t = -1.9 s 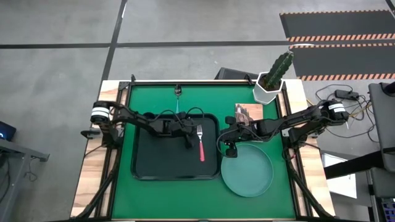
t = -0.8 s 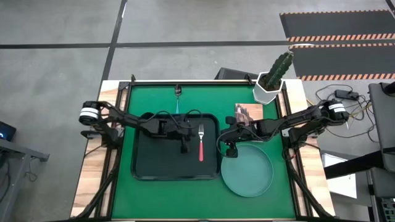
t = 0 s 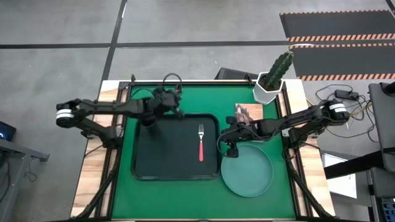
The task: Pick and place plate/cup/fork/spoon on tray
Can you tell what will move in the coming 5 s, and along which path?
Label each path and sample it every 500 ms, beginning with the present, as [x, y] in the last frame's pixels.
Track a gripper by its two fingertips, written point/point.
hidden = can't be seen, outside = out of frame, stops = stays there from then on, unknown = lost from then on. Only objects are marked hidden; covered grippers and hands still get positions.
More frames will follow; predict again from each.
spoon with blue handle: [178, 101] [178, 101] [177, 101] [177, 100] [177, 100] [180, 111] [184, 125] [185, 135] [180, 140] stops
left gripper: [181, 98]/[183, 107] [176, 99]/[182, 105] [175, 99]/[180, 104] [175, 100]/[179, 103] [175, 100]/[178, 103] [178, 111]/[180, 114] [182, 125]/[183, 128] [183, 135]/[184, 138] [179, 140]/[180, 143] [178, 141]/[179, 144] [178, 139]/[179, 147]

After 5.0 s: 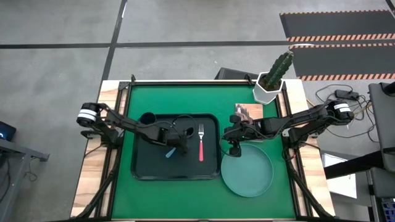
spoon with blue handle: [180, 142] [180, 142] [182, 143] [184, 144] [184, 144] [185, 144] [186, 145] stops
left gripper: [178, 139]/[179, 147] [170, 146]/[168, 152] [171, 146]/[169, 152] [174, 147]/[171, 153] [177, 147]/[175, 152] [179, 148]/[177, 152] [180, 148]/[179, 152] [186, 138]/[185, 140] [181, 131]/[181, 133] [177, 129]/[177, 131] [177, 129]/[177, 131]
right gripper: [224, 136]/[224, 139] [224, 136]/[224, 139] [224, 136]/[224, 139] [224, 136]/[224, 139] [224, 136]/[224, 139] [223, 136]/[223, 139] [222, 136]/[222, 139] [208, 136]/[209, 141] [191, 136]/[193, 145] [182, 140]/[185, 150] [186, 144]/[188, 147]

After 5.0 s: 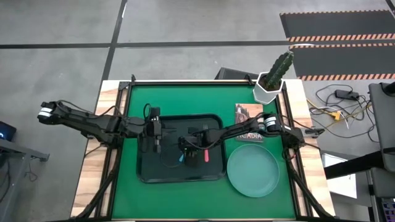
spoon with blue handle: [188, 144] hidden [199, 144] stops
right gripper: [186, 144]/[188, 147] [195, 142]/[197, 145] [198, 142]/[201, 144] [197, 136]/[200, 139] [198, 136]/[201, 139] [197, 135]/[199, 139] [195, 139]/[197, 143] [198, 149]/[201, 154] [204, 156]/[207, 161] [218, 171]/[223, 178] [226, 178]/[233, 180]

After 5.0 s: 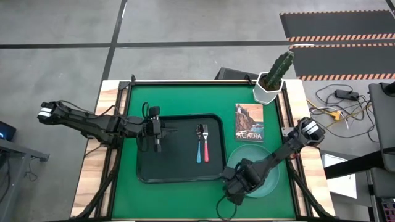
teal plate: [253, 170] [253, 170] [245, 163] [237, 156] [222, 149] [189, 146] [170, 151] [166, 151] stops
left gripper: [177, 128]/[177, 130] [177, 128]/[177, 130] [177, 128]/[177, 130] [177, 128]/[177, 130] [177, 128]/[177, 130] [172, 118]/[172, 120] [167, 116]/[167, 118] stops
right gripper: [226, 178]/[233, 180] [234, 184]/[238, 182] [232, 180]/[236, 178] [230, 176]/[233, 174] [225, 172]/[227, 169] [203, 168]/[204, 166] [185, 172]/[186, 169] [178, 172]/[178, 169] [174, 173]/[175, 167] [178, 169]/[179, 165] [185, 163]/[187, 162]

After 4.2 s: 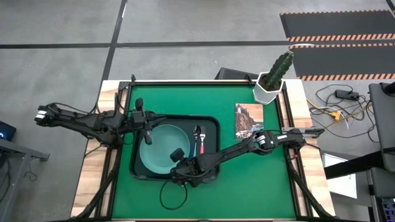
right gripper: [173, 173]/[175, 166] [181, 167]/[182, 163] [188, 160]/[190, 160] [197, 147]/[198, 150] [202, 141]/[204, 144] stops

